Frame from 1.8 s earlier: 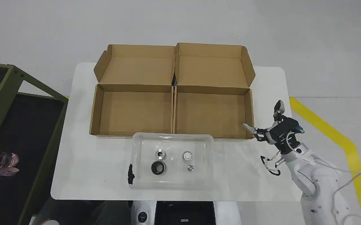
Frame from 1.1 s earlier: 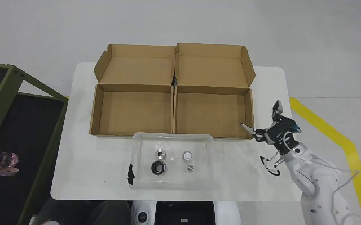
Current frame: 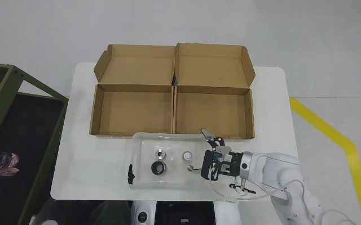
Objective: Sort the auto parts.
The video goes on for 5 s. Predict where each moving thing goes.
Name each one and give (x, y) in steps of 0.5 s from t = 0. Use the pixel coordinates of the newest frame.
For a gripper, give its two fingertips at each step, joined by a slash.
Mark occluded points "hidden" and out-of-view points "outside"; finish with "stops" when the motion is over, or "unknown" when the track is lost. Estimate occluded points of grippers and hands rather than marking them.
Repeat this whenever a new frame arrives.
small white plastic bottle: (187, 157) (187, 157) (187, 157) (187, 157) (184, 157) (180, 152) (188, 134) (194, 115) (193, 109) (191, 105) (190, 104)
robot's right gripper: (191, 172)/(201, 130) (183, 181)/(188, 139) (181, 180)/(184, 140) (182, 171)/(185, 143) (179, 163)/(180, 152) (174, 158)/(176, 145) (182, 141)/(185, 127) (189, 117)/(194, 105) (185, 107)/(190, 97) (184, 106)/(189, 98) (181, 111)/(196, 87)

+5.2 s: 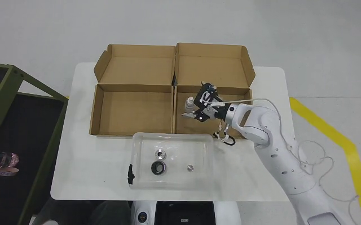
small silver metal part: (190, 168) (190, 168) (190, 168) (190, 168) (190, 168) (190, 168) (190, 168) (186, 166) (179, 151) (181, 139) (192, 125)
robot's right gripper: (182, 116)/(200, 85) (183, 143)/(197, 103) (184, 169)/(191, 127) (186, 186)/(187, 145) (189, 181)/(190, 143) (191, 184)/(190, 147) (190, 175)/(189, 156) (185, 167)/(184, 161) (176, 151)/(177, 145) (179, 139)/(180, 133) (189, 127)/(191, 121)

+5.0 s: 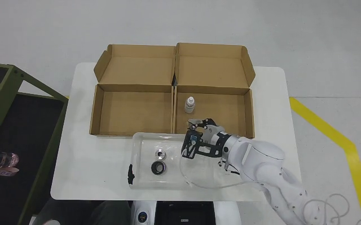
small silver metal part: (192, 125) (201, 114) hidden hidden (201, 112) stops
robot's right gripper: (189, 127)/(191, 121) (196, 117)/(199, 111) (198, 113)/(200, 108) (198, 114)/(201, 109) (200, 112)/(208, 98) (192, 122)/(200, 103) (166, 145)/(170, 124) (159, 158)/(161, 138) (160, 159)/(162, 141) (162, 160)/(163, 143) (160, 162)/(161, 145)

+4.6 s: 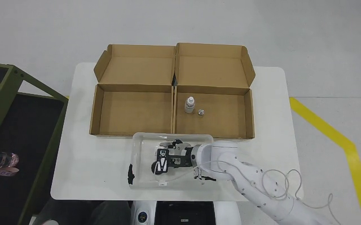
silver metal bushing: (160, 154) (160, 154) (160, 154) (159, 154) (154, 152) (155, 143) (160, 129) (157, 119) (154, 112) hidden hidden
white handheld controller: (50, 224) (50, 224) (50, 224) (50, 224) (50, 224) (50, 224) (50, 224) (50, 224) (50, 223) (51, 216) (52, 211)
robot's right gripper: (162, 160)/(163, 143) (159, 162)/(160, 145) (157, 162)/(158, 145) (157, 160)/(158, 149) (152, 158)/(152, 147) (151, 149)/(152, 138) (157, 135)/(159, 123) (157, 124)/(159, 113) (150, 117)/(152, 106) (150, 108)/(153, 99) (153, 107)/(156, 98)

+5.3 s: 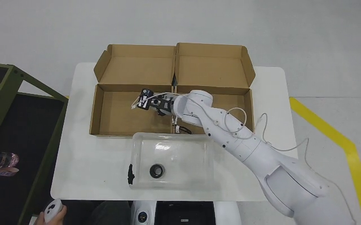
black ring bearing: (157, 171) (157, 171) (157, 171) (157, 171) (157, 171) (157, 171) (157, 171) (157, 171) (156, 169) (154, 163) (152, 156)
white handheld controller: (53, 211) (52, 212) (51, 217) (50, 221) (50, 224) stops
robot's right gripper: (153, 106)/(156, 98) (151, 110)/(156, 95) (142, 112)/(146, 94) (138, 135)/(141, 114) (142, 162)/(143, 140) (148, 180)/(147, 155) (153, 182)/(152, 156) (155, 183)/(154, 157) (155, 181)/(153, 157) (151, 174)/(150, 158) (148, 166)/(147, 149)

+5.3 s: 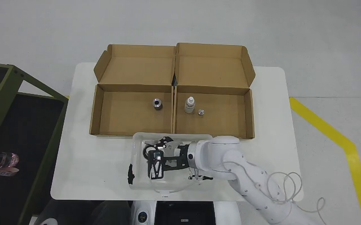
black ring bearing: (151, 152) (152, 141) (152, 129) (154, 118) (155, 116) (156, 117) stops
robot's right gripper: (148, 160)/(148, 143) (149, 149)/(151, 131) (148, 137)/(151, 118) (149, 125)/(153, 108) (151, 123)/(154, 108) (150, 123)/(154, 109) (151, 125)/(154, 111) (152, 124)/(156, 111) (152, 125)/(156, 109) (145, 118)/(150, 98) (158, 121)/(167, 94)

